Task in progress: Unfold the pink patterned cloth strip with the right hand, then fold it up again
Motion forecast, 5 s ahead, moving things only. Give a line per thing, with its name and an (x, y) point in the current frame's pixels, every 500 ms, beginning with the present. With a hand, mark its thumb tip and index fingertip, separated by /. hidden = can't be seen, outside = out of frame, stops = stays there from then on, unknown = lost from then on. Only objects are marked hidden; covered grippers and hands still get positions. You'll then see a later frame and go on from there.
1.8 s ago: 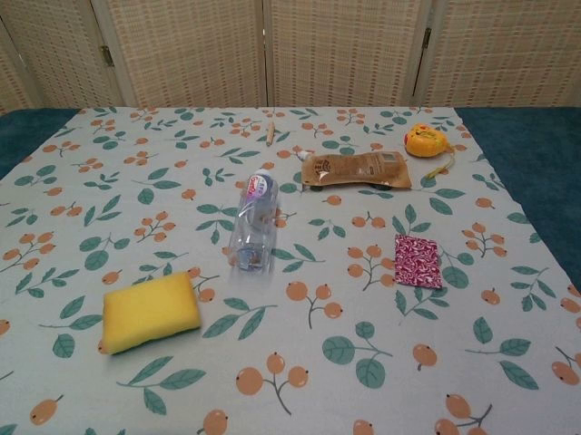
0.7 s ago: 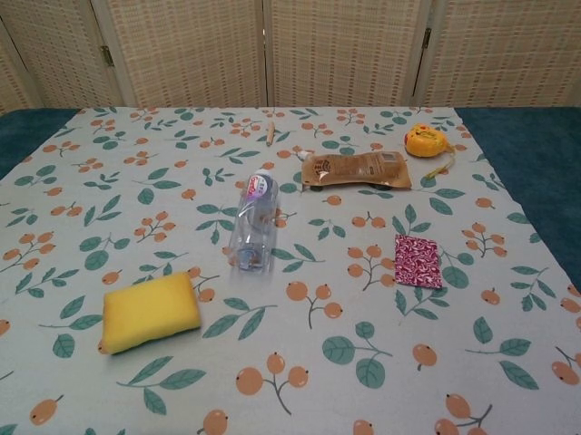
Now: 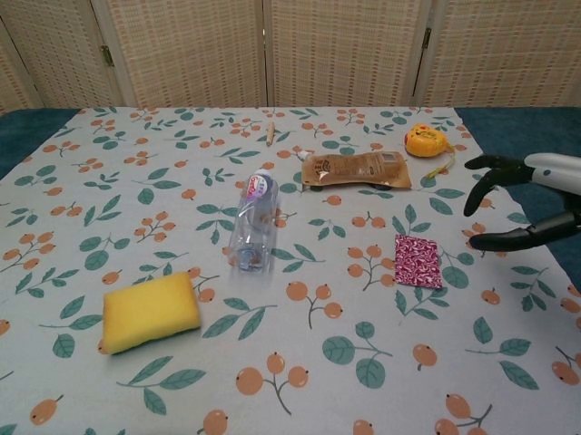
pink patterned cloth piece: (418, 261) (418, 261) (418, 261) (431, 263) (448, 265) (450, 265) (455, 265) (467, 266) stops
pink patterned cloth piece: (418, 261) (418, 261) (419, 261) (443, 264) (477, 267) (480, 268) (486, 269) (488, 269) (499, 271) (512, 272) (517, 273)
right robot hand: (472, 242)/(468, 213) (432, 267)/(433, 238) (406, 285)/(411, 256) (432, 289)/(437, 260) (497, 287)/(499, 258) (428, 288)/(431, 258) (431, 289)/(436, 261) (454, 291)/(458, 262) (478, 294)/(481, 265) (512, 291)/(517, 264) (503, 289)/(509, 262)

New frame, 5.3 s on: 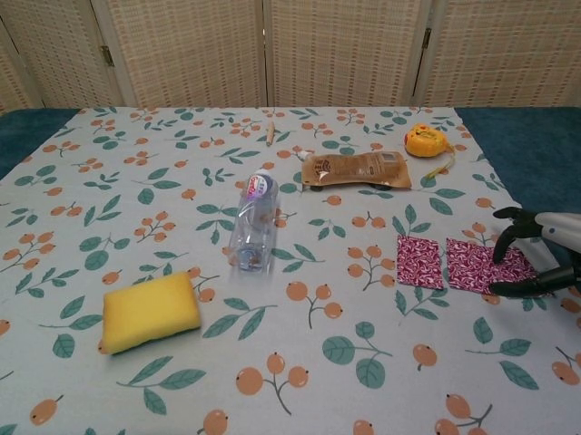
pink patterned cloth piece: (420, 262) (420, 262) (420, 262) (420, 262) (420, 262) (420, 262) (420, 263) (441, 249) (501, 260) (522, 269) (525, 270)
right robot hand: (491, 288)/(497, 261) (513, 285)/(519, 258) (481, 285)/(480, 241) (439, 281)/(438, 228) (419, 285)/(417, 230) (415, 289)/(412, 233) (418, 292)/(415, 237) (448, 278)/(433, 222) (513, 289)/(486, 231) (536, 298)/(503, 239) (537, 300)/(504, 240)

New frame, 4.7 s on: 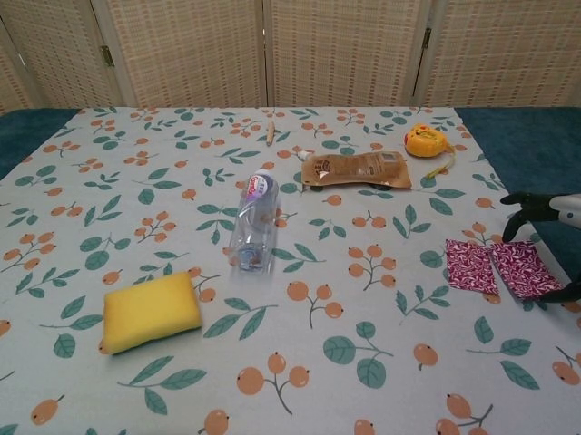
pink patterned cloth piece: (470, 266) (470, 266) (470, 266) (470, 266) (470, 266) (470, 266) (470, 266) (464, 261) (478, 251) (527, 262) (522, 265)
right robot hand: (540, 298)/(506, 239) (537, 300)/(503, 240) (538, 301)/(501, 237) (517, 294)/(485, 234) (483, 293)/(460, 236) (471, 293)/(453, 237) (472, 293)/(456, 238) (469, 287)/(452, 234) (492, 277)/(464, 224) (544, 286)/(508, 234) (539, 292)/(501, 236)

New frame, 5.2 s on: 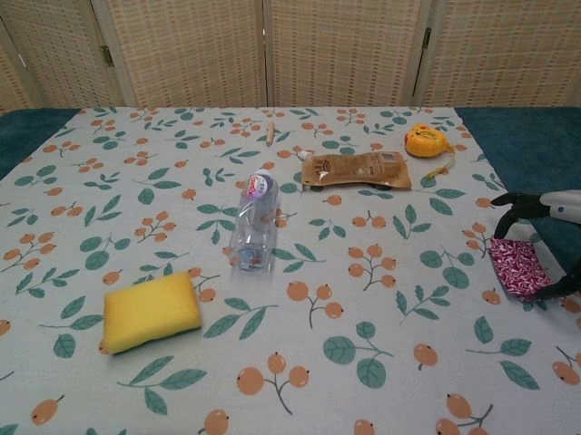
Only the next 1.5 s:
right robot hand: (536, 295)/(497, 237) (544, 296)/(498, 238) (544, 296)/(495, 237) (575, 243)/(546, 179)

